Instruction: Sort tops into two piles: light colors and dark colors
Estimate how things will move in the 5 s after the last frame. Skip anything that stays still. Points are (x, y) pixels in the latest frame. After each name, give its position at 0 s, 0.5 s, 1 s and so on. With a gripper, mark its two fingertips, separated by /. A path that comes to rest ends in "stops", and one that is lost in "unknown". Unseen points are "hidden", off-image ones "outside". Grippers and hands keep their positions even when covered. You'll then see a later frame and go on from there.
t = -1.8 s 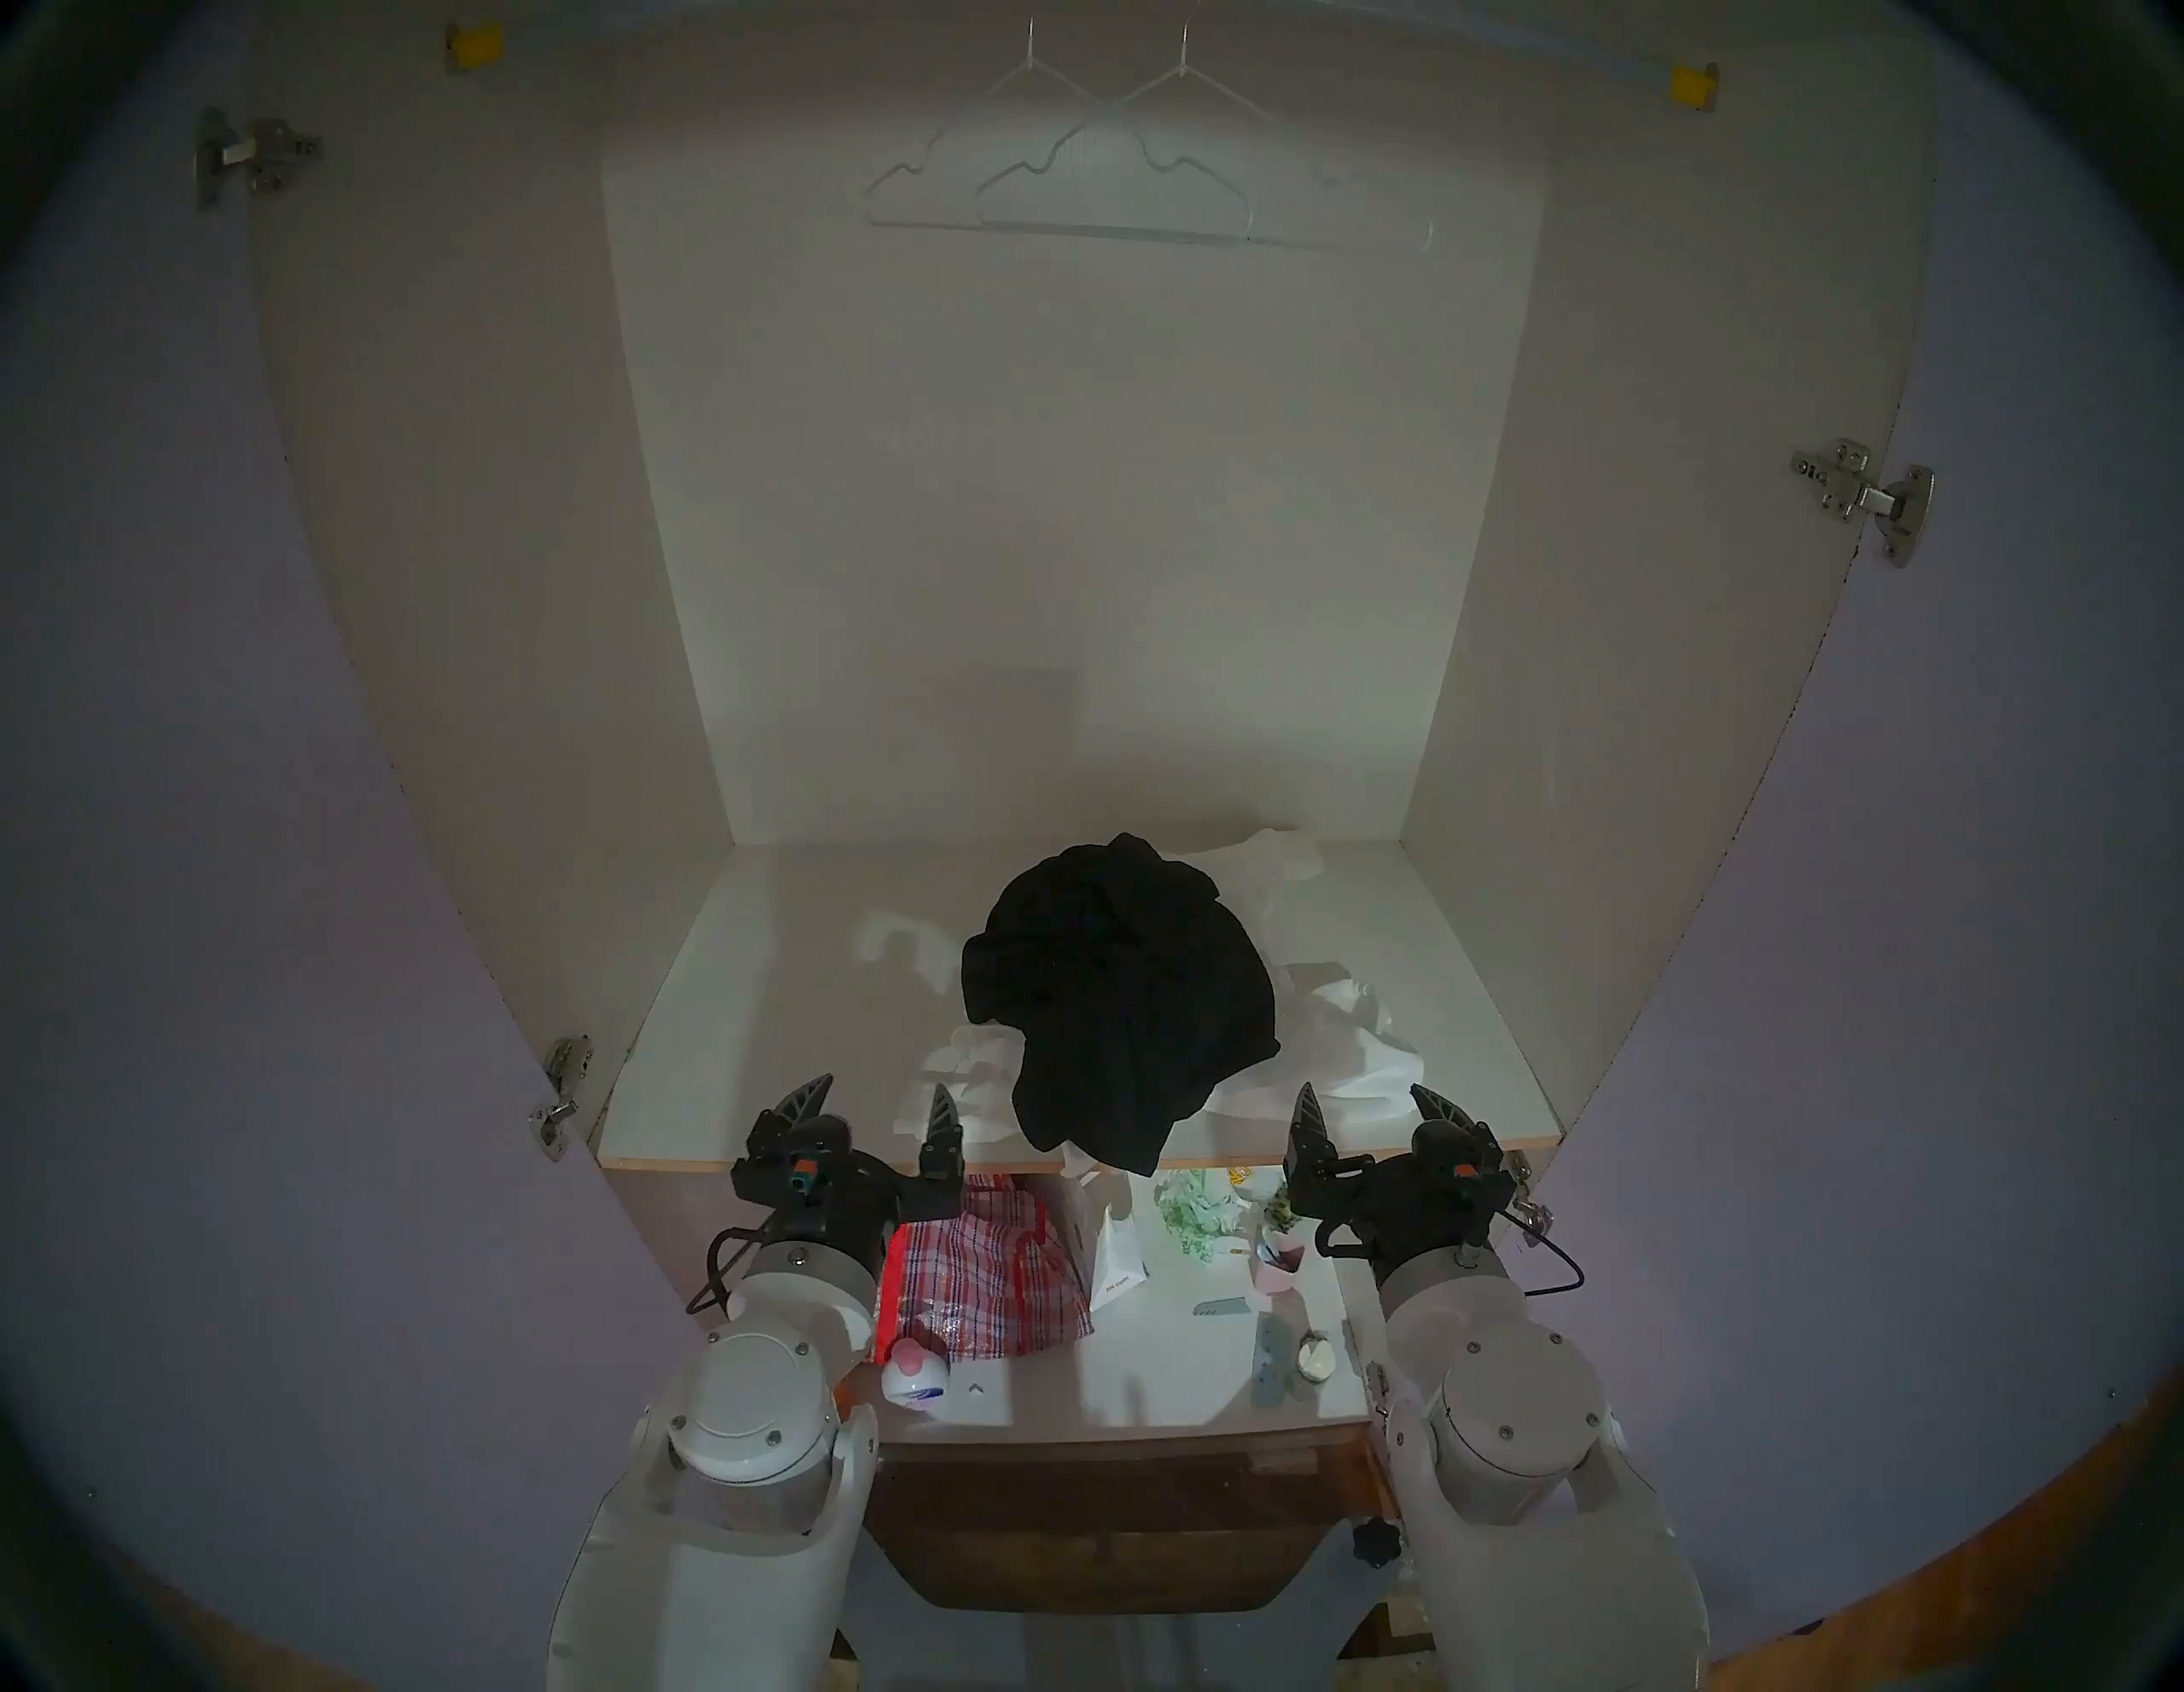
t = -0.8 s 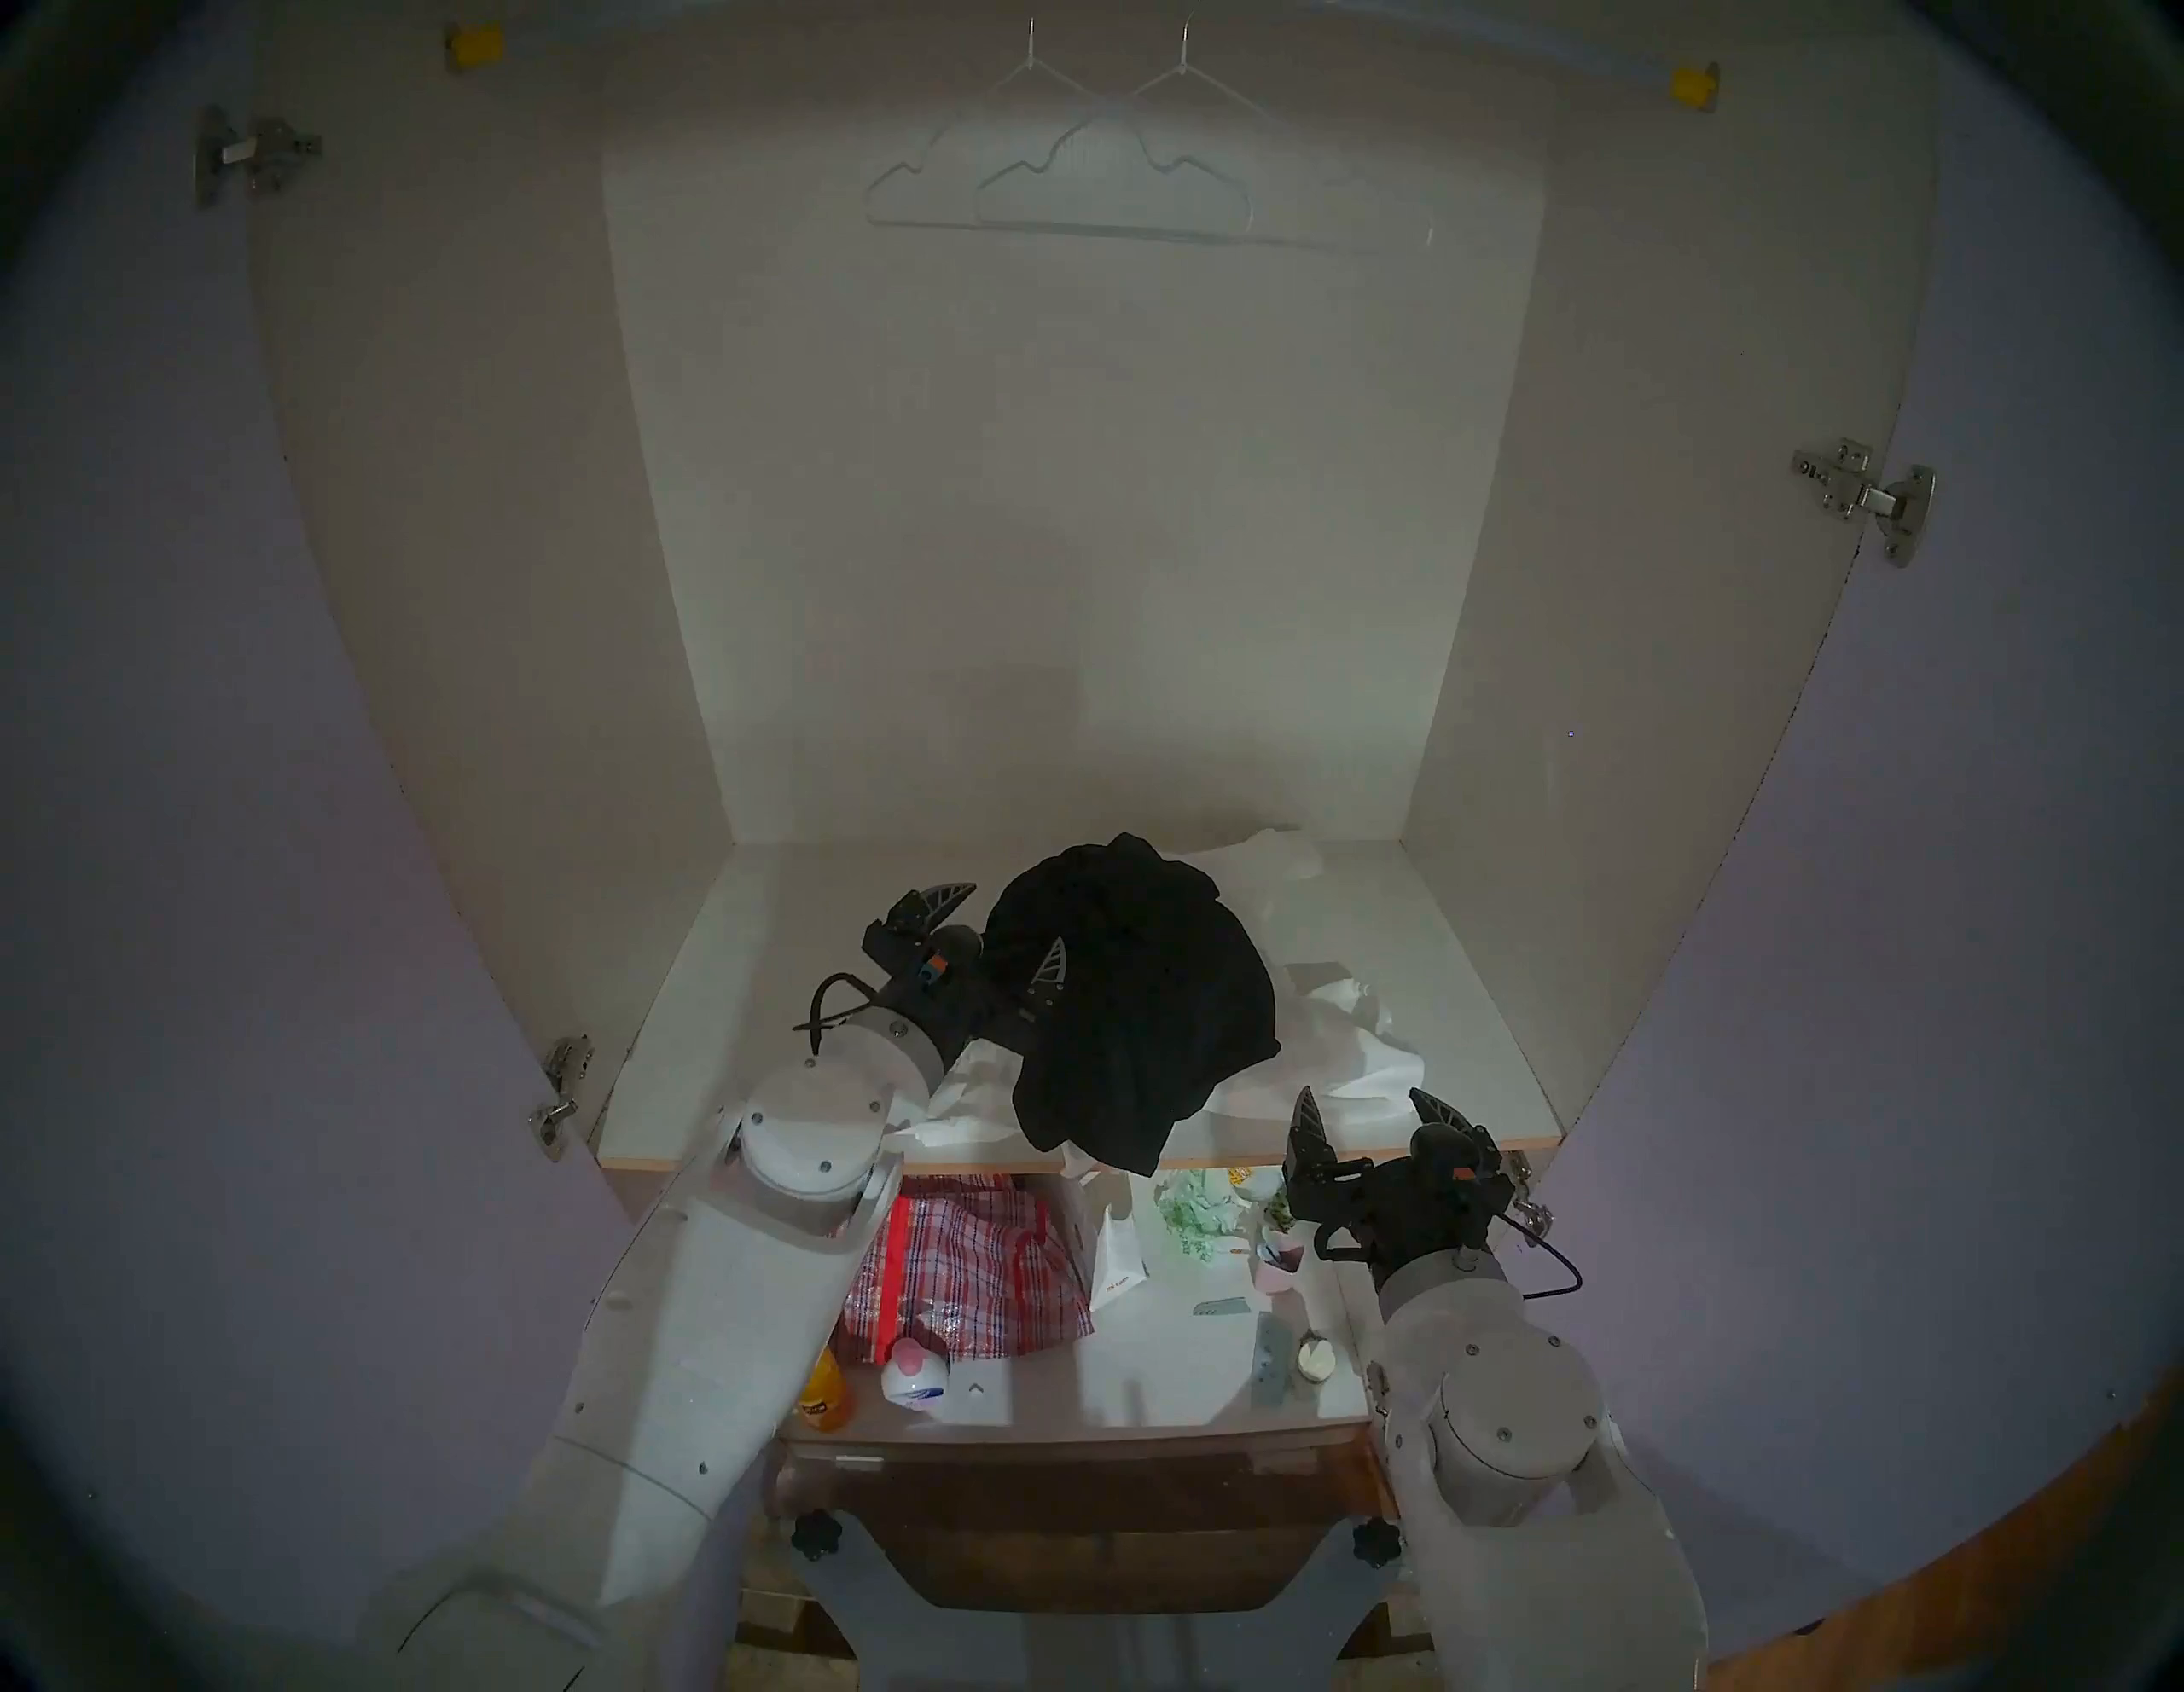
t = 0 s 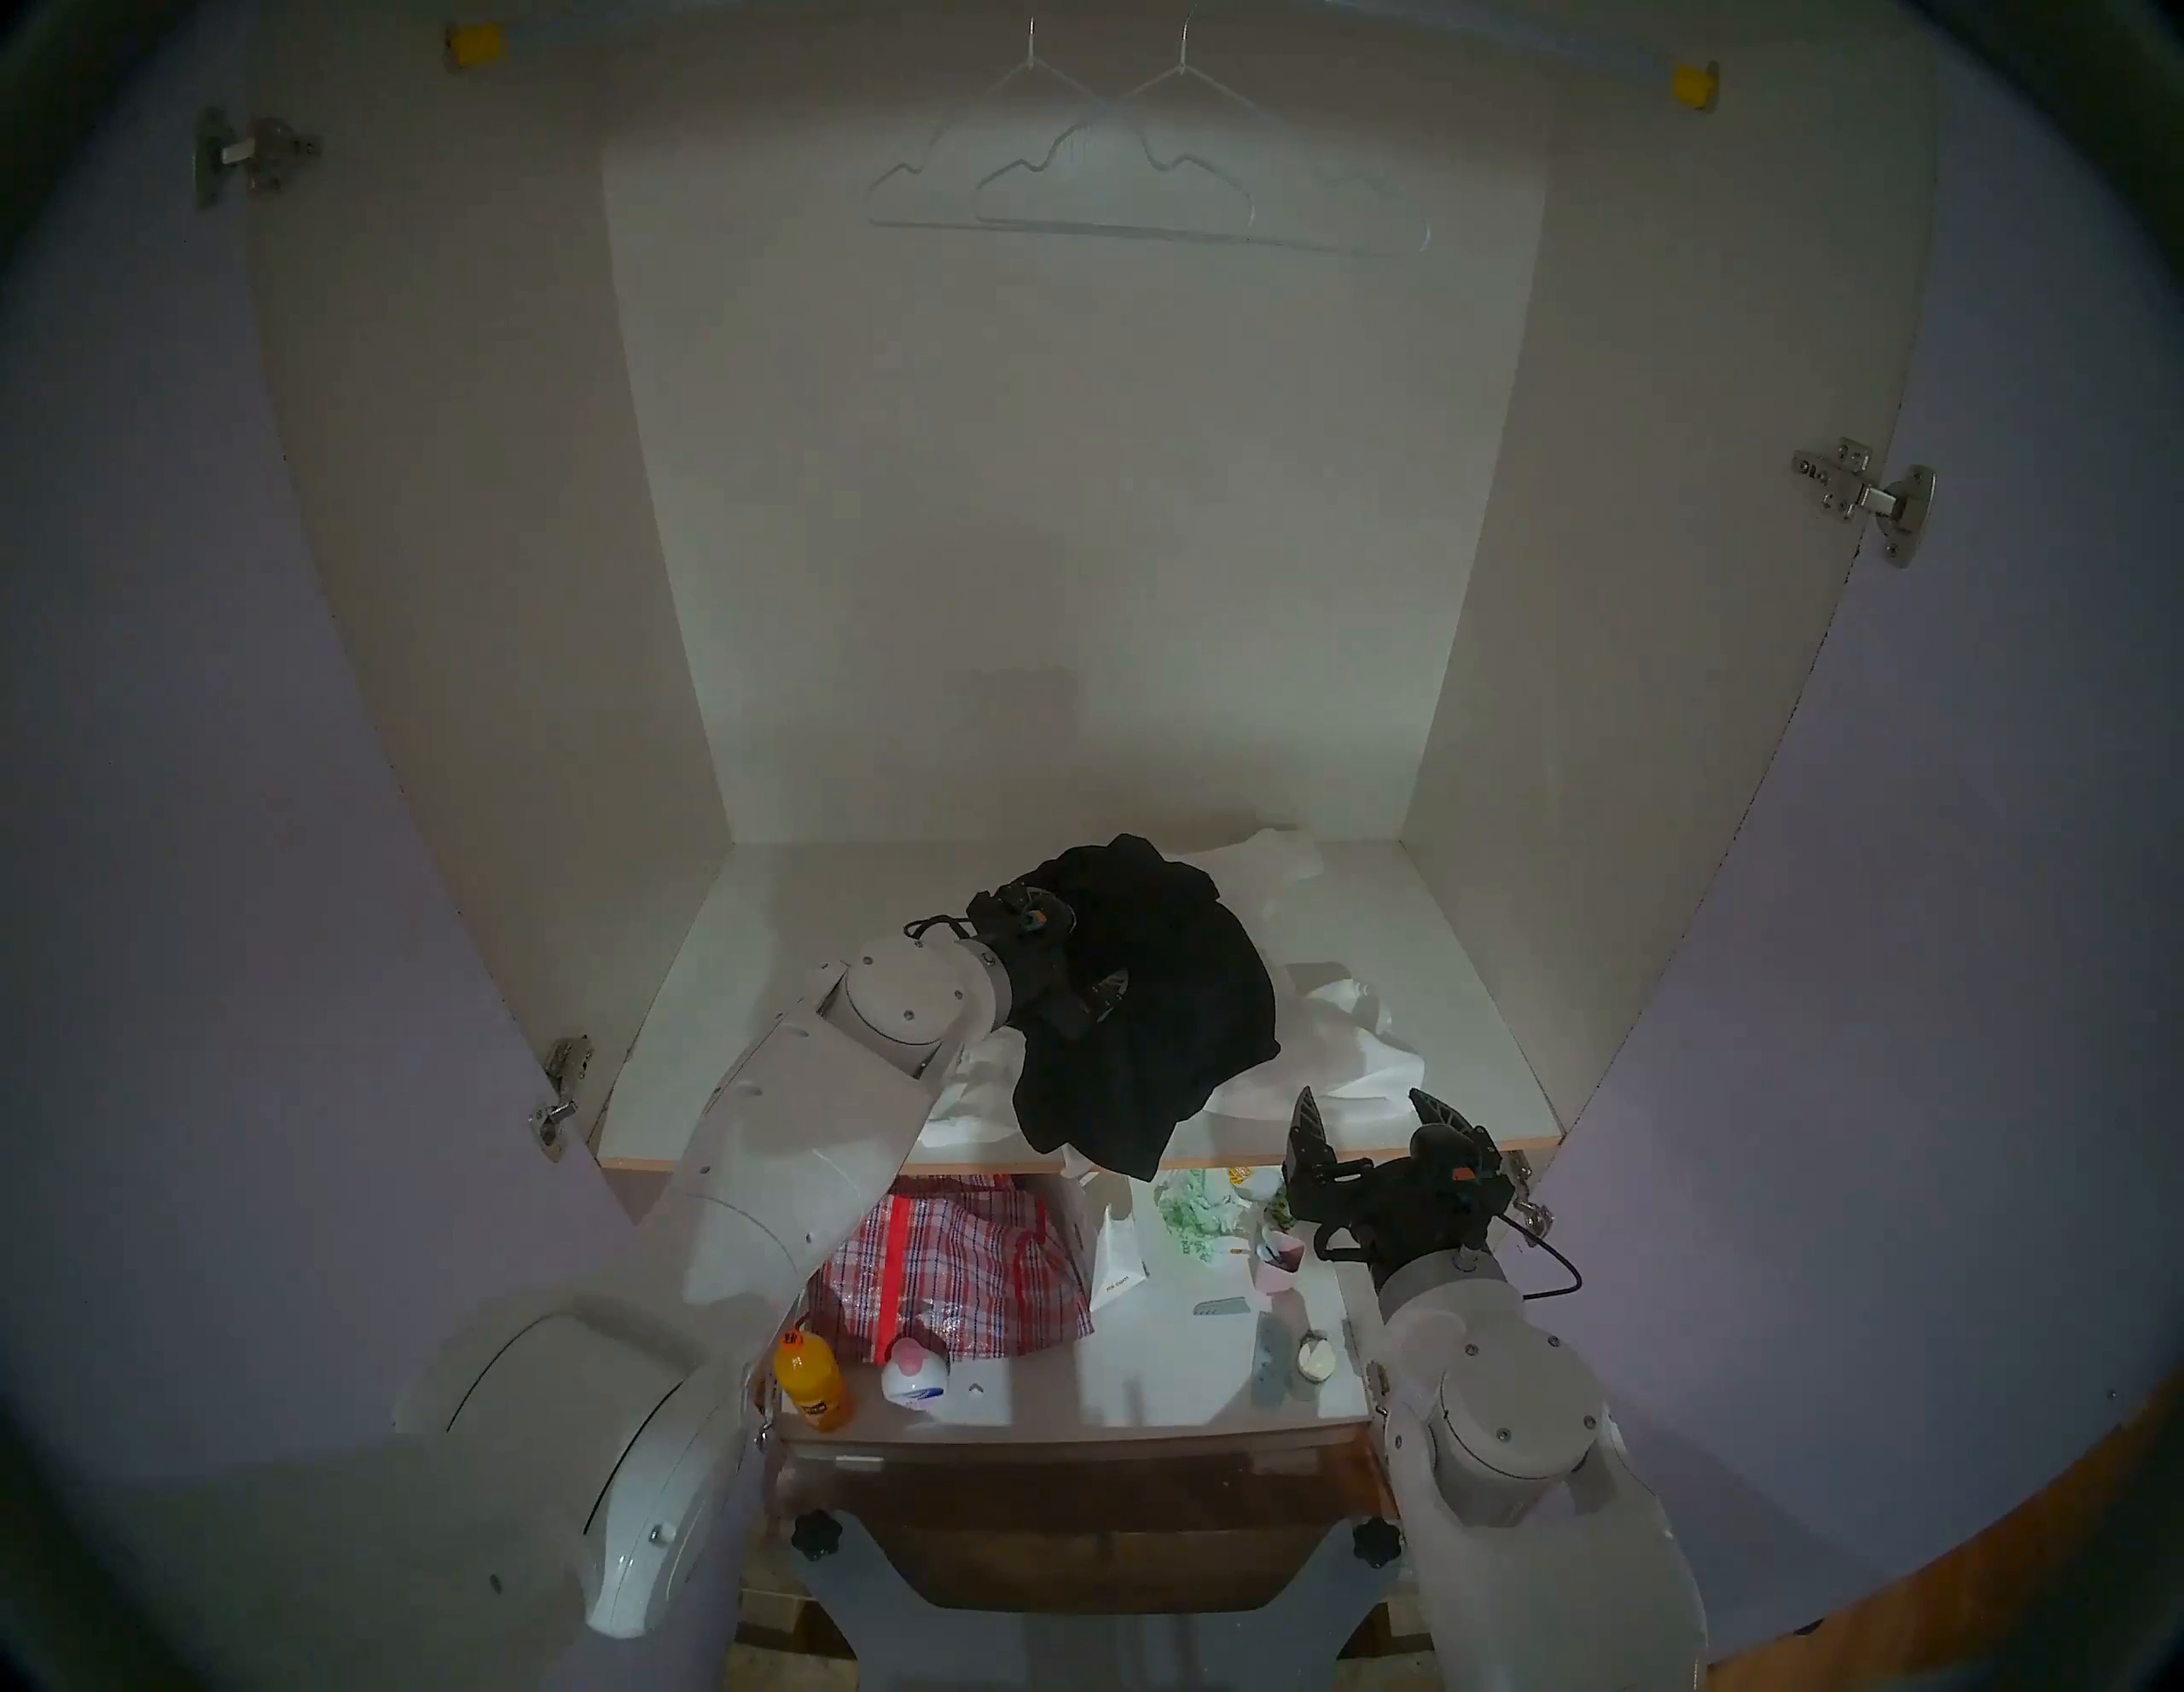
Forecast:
black top: (1126, 996) (1129, 990) (1132, 985) (1141, 962) (1080, 890) (770, 805) (764, 935) (778, 982) stops
robot's left gripper: (1068, 906)/(1122, 969) (1101, 783)/(1154, 853) (1111, 908)/(1146, 985) (1120, 905)/(1123, 912) (1033, 773)/(1036, 776) (681, 617)/(686, 619) (734, 787)/(738, 789) (759, 859)/(763, 864) (847, 838)/(866, 916) (817, 801)/(852, 873) (814, 802)/(850, 874)
robot's right gripper: (1404, 1098)/(1304, 1095) (1404, 1098)/(1304, 1095) (1404, 1098)/(1304, 1096) (1404, 1098)/(1304, 1096) (1404, 1098)/(1304, 1096) (1404, 1099)/(1304, 1096) (1404, 1099)/(1304, 1096) (1404, 1099)/(1304, 1096) (1404, 1099)/(1304, 1096) (1348, 1022)/(1255, 1022) (1238, 1047)/(1158, 1038)

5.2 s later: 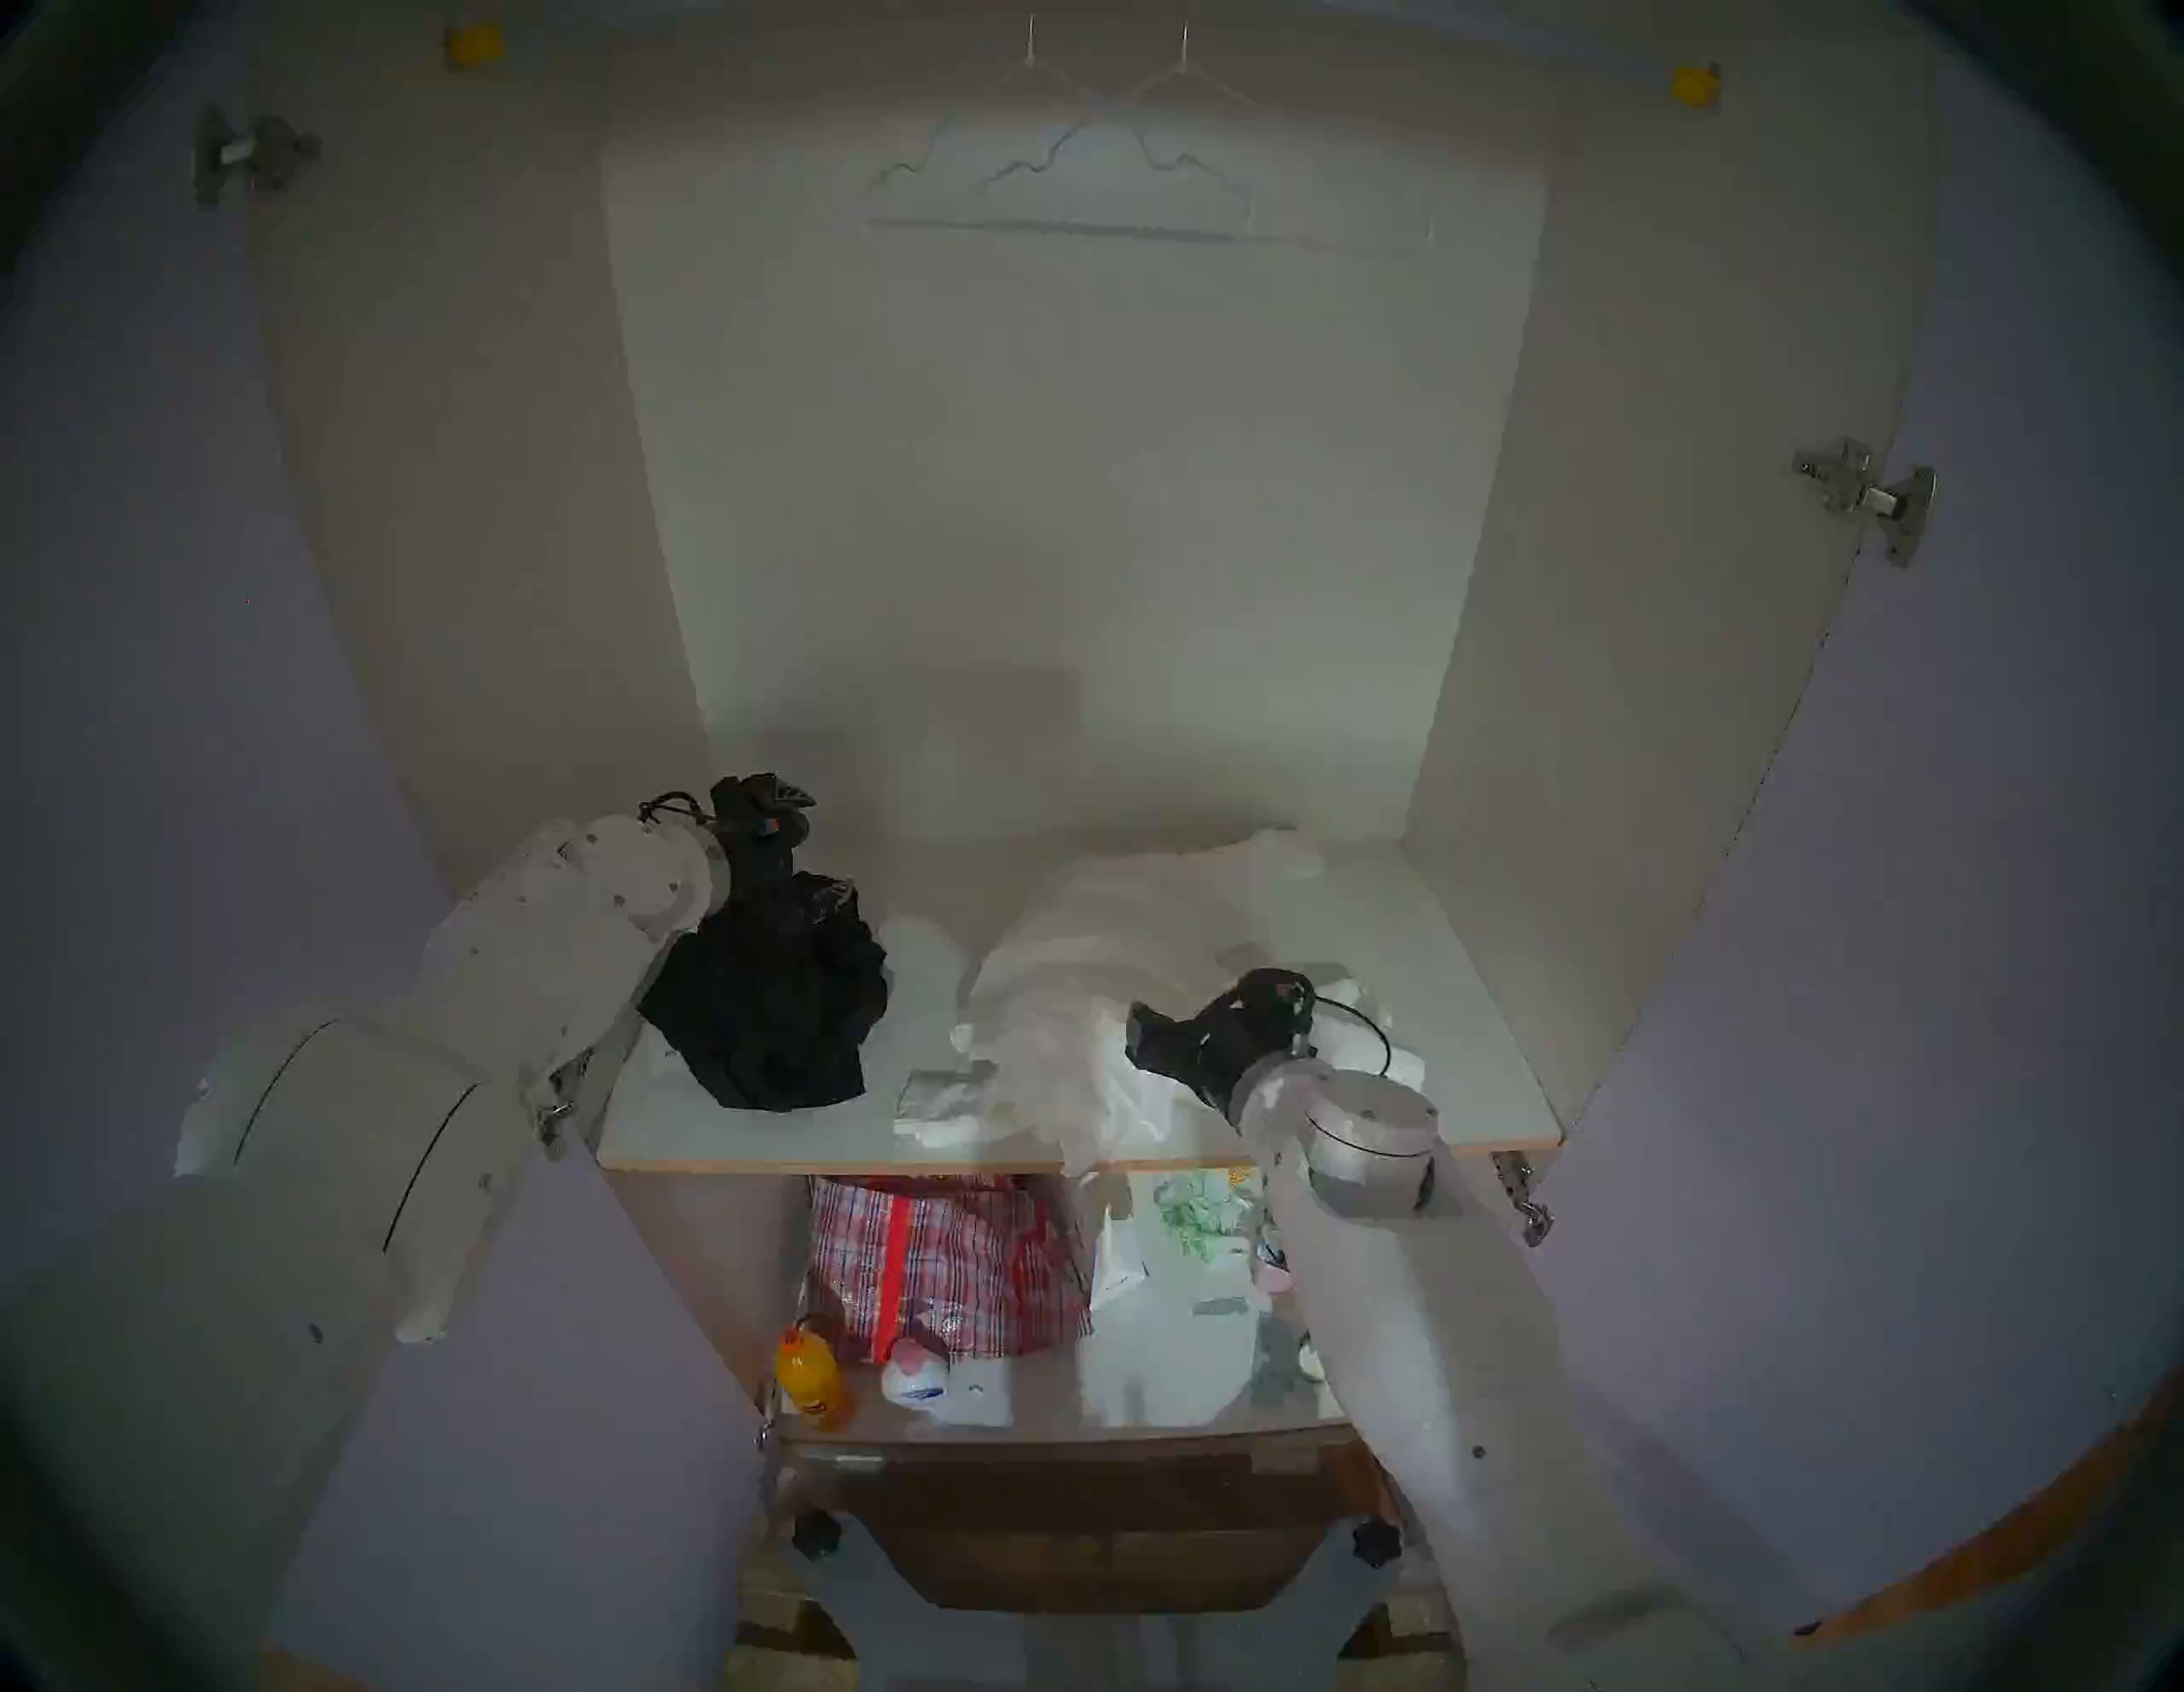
white shirt: (1150, 1057) (1150, 1061) (1183, 966) (1215, 872) (1328, 852) (1447, 850) (1453, 931) (1430, 982) (1413, 996) stops
robot's right gripper: (1212, 1014)/(1132, 1008) (1153, 1019)/(1122, 1018) (1120, 813)/(1116, 813) (1226, 709)/(1222, 709) (1384, 762)/(1380, 761) (1522, 777)/(1518, 776) (1512, 869)/(1506, 865) (1476, 906)/(1412, 849) (1320, 875)/(1250, 841) (1236, 997)/(1174, 962) (1264, 1050)/(1204, 1009)

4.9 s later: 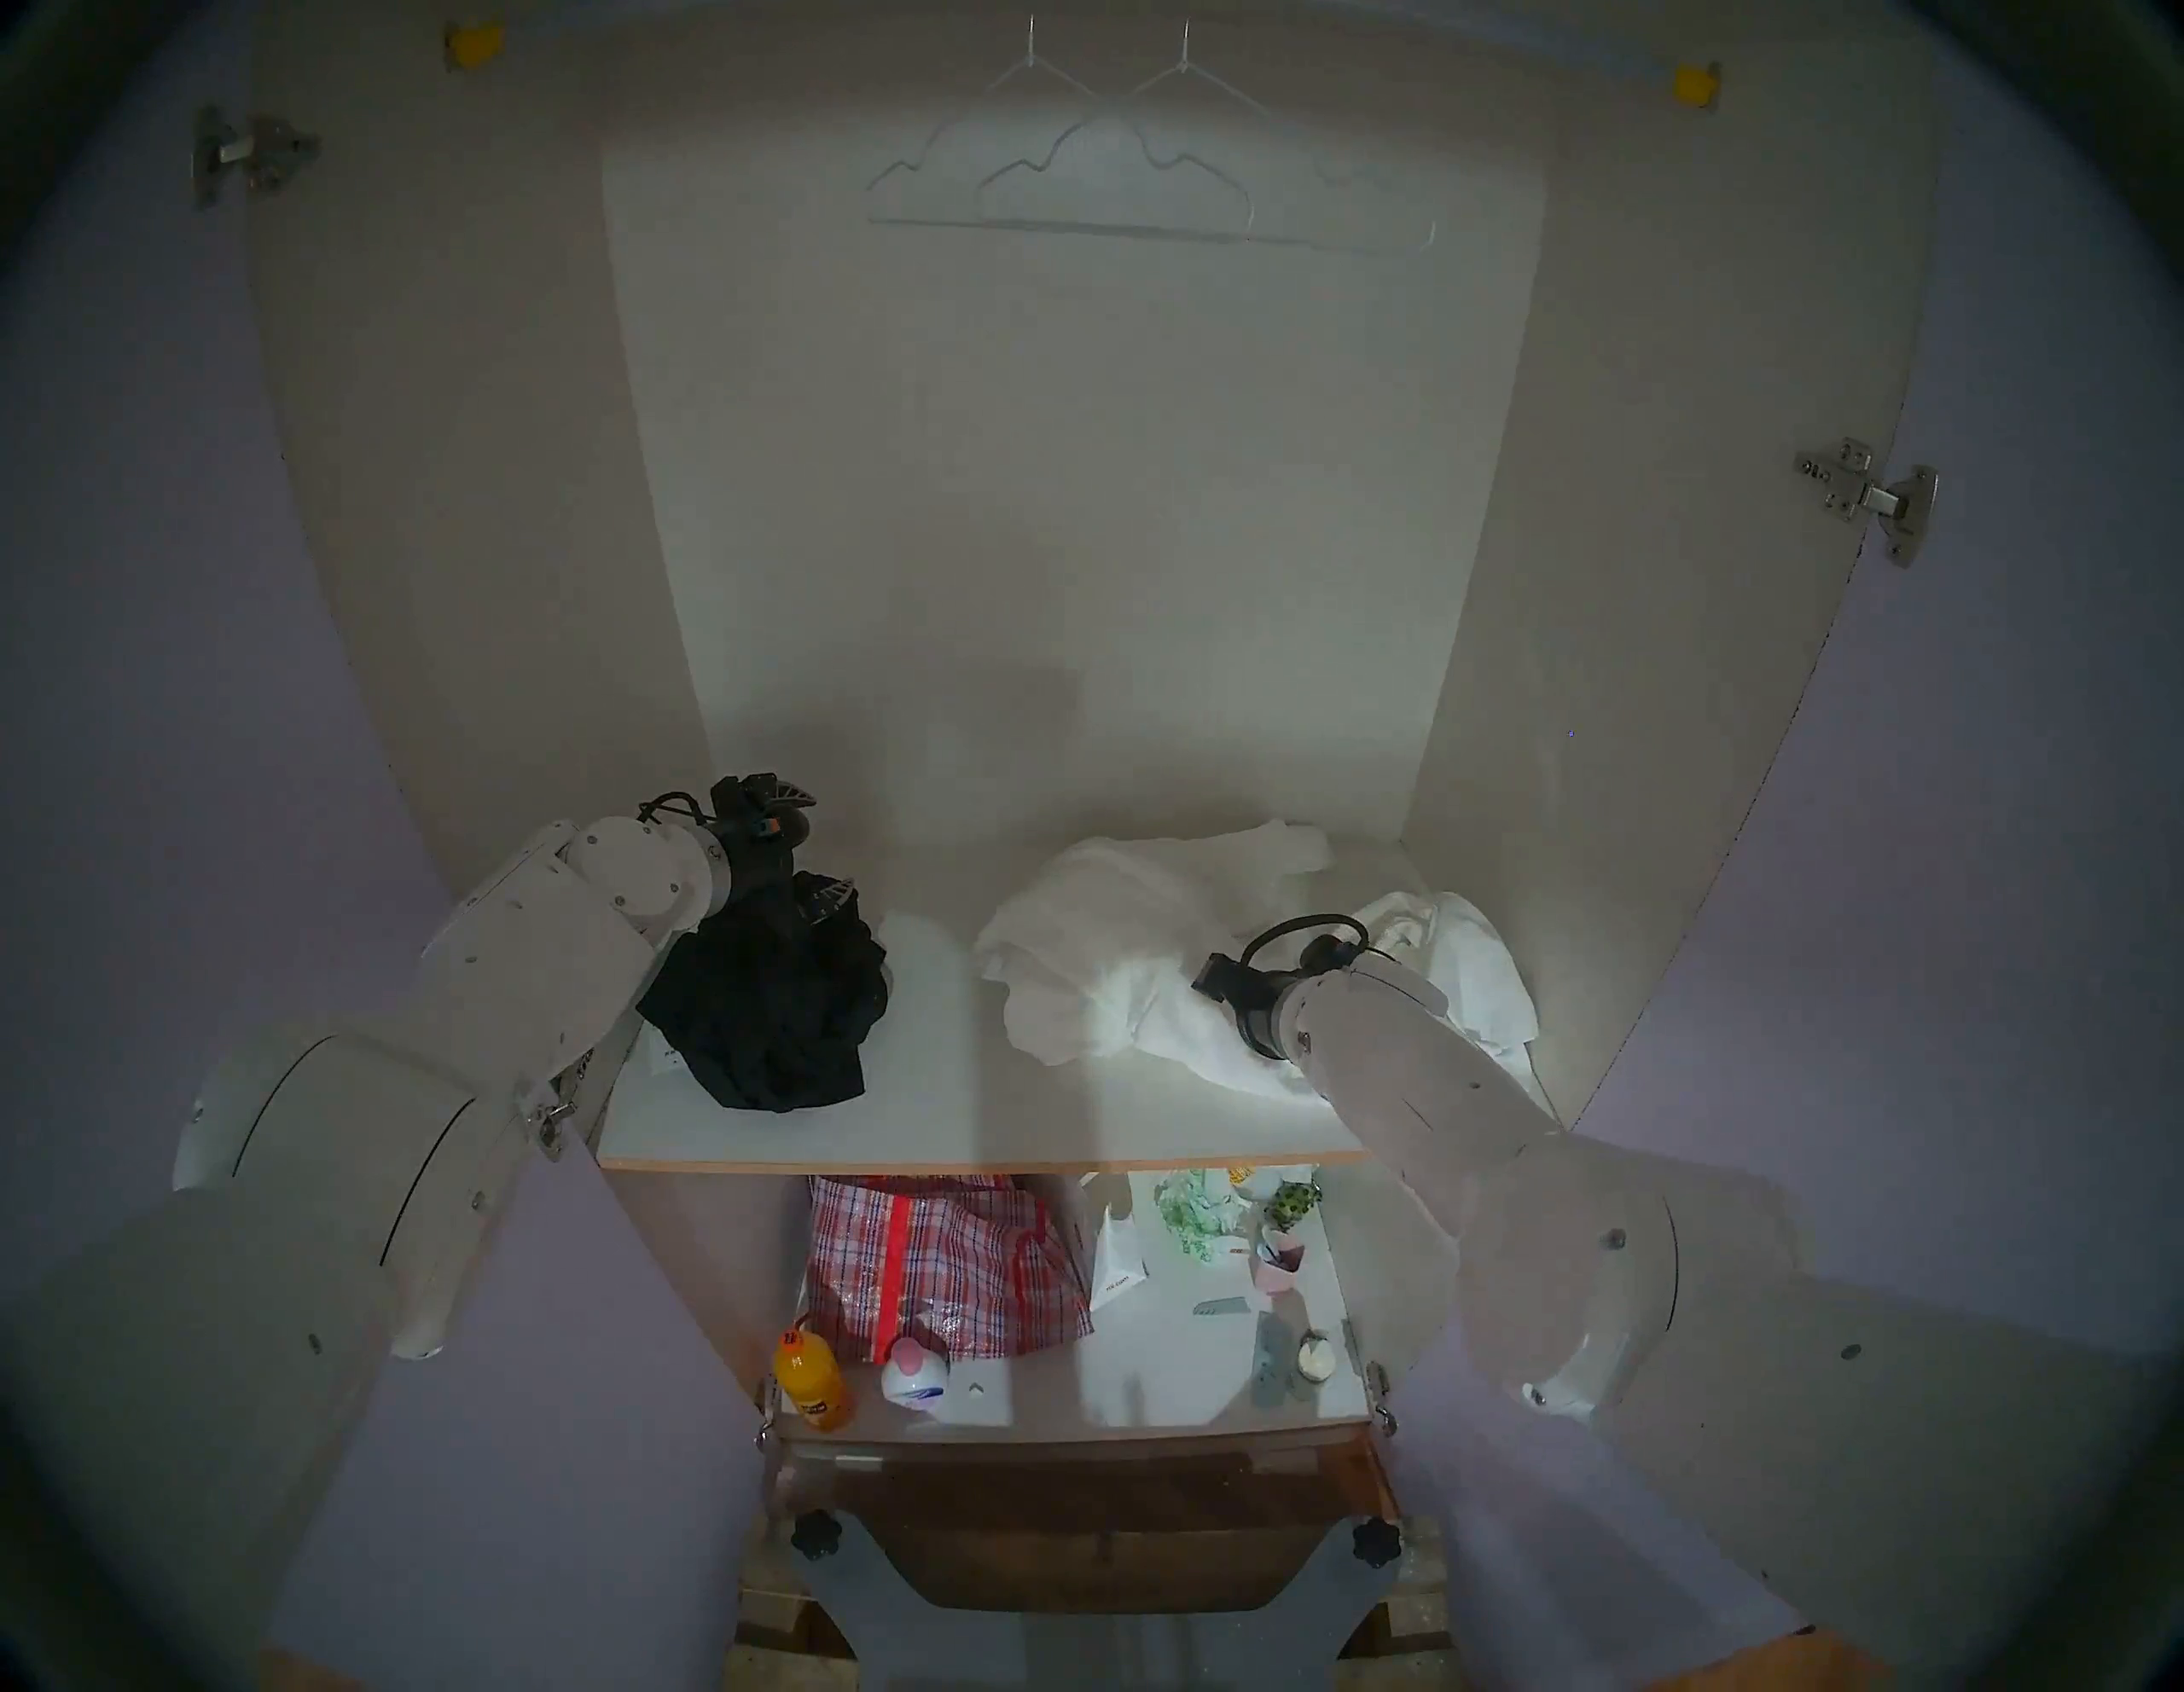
large cream top: (1177, 962) (1167, 948) (1143, 860) (1157, 853) (1159, 900) (1160, 955) (1160, 996) stops
robot's right gripper: (1261, 1031)/(1203, 988) (1229, 954)/(1227, 954) (1191, 662)/(1188, 662) (1233, 644)/(1230, 643) (1243, 700)/(1240, 699) (1229, 948)/(1225, 947) (1237, 996)/(1184, 965) (1180, 986)/(1123, 942) (1191, 919)/(1135, 878) (1171, 980)/(1112, 941) (1158, 1005)/(1155, 1004)

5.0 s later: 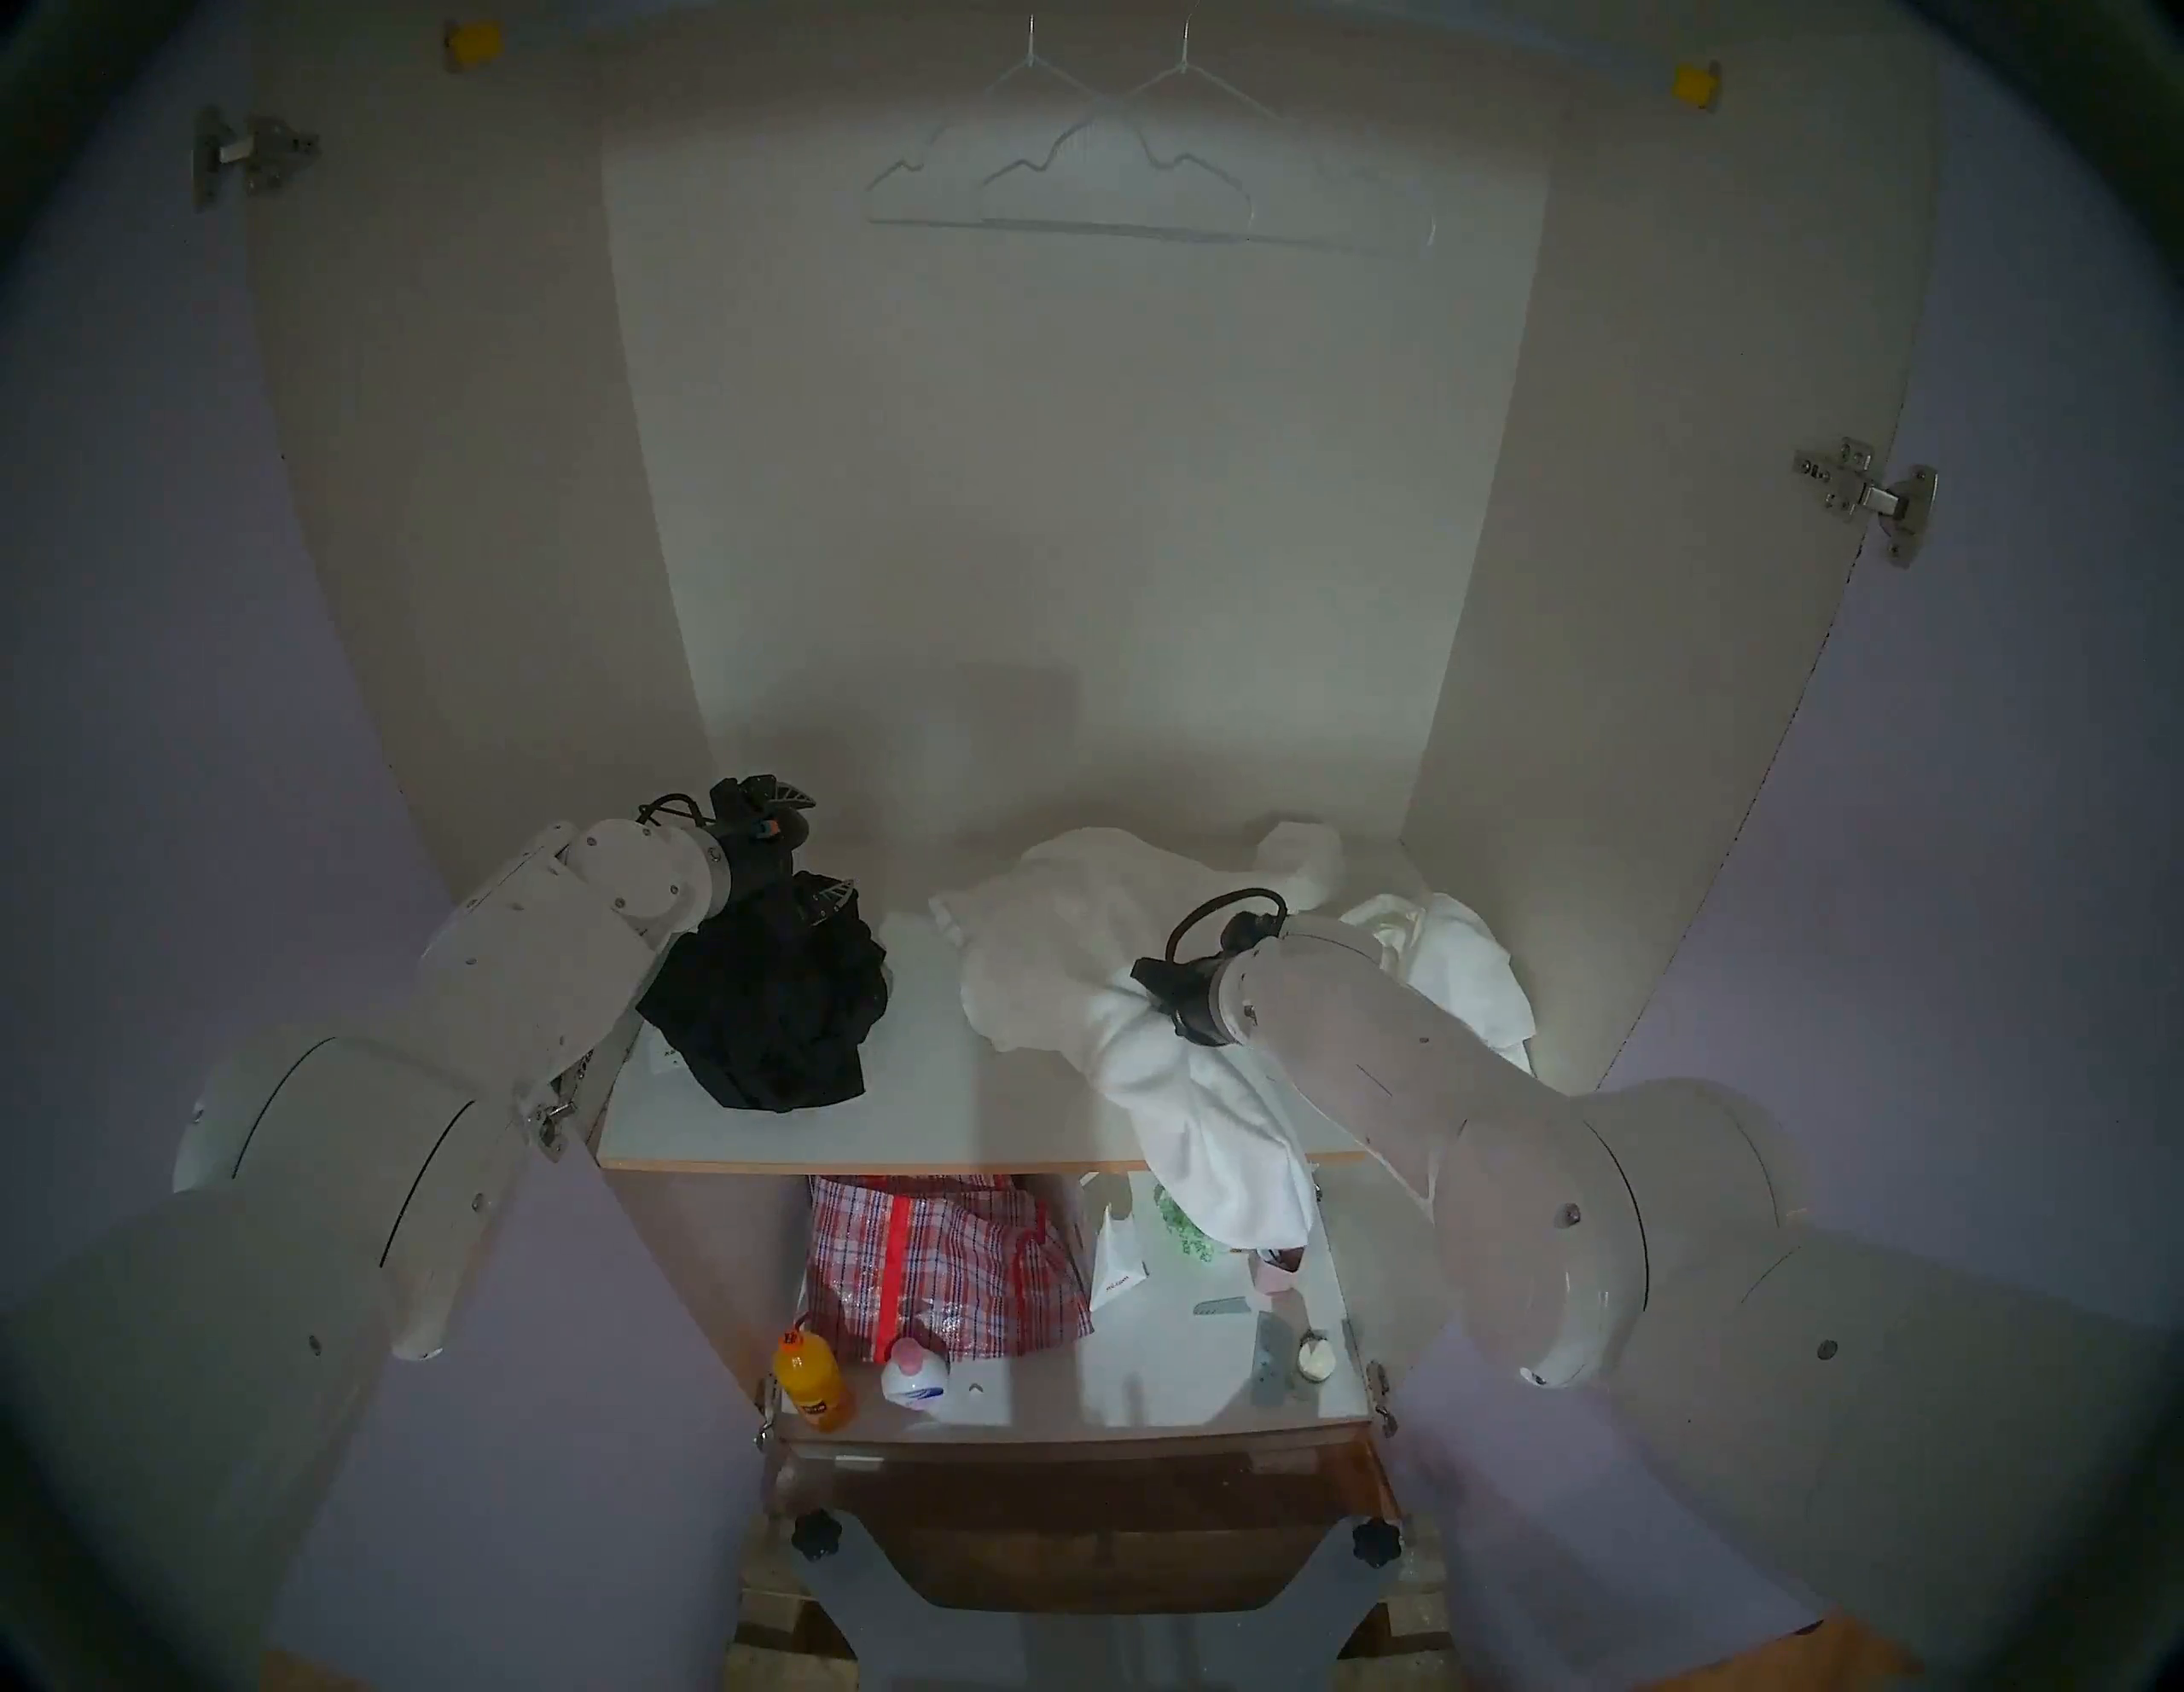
large cream top: (1150, 996) (1136, 884) (1164, 761) (1228, 729) (1292, 697) (1359, 665) (1390, 722) (1383, 790) (1357, 851) (1341, 884) (1338, 877)
white wire hanger: (1198, 167) (1198, 167) (1198, 167) (1176, 163) (1180, 158) (1220, 151) (1172, 159) (1141, 163) stops
robot's right gripper: (1158, 1005)/(1155, 1004) (1176, 703)/(1173, 702) (1212, 391)/(1208, 390) (1315, 234)/(1310, 233) (1393, 325)/(1389, 325) (1485, 248)/(1481, 248) (1548, 291)/(1544, 290) (1414, 580)/(1411, 579) (1375, 902)/(1345, 882) (1316, 868)/(1245, 833) (1289, 963)/(1232, 907)

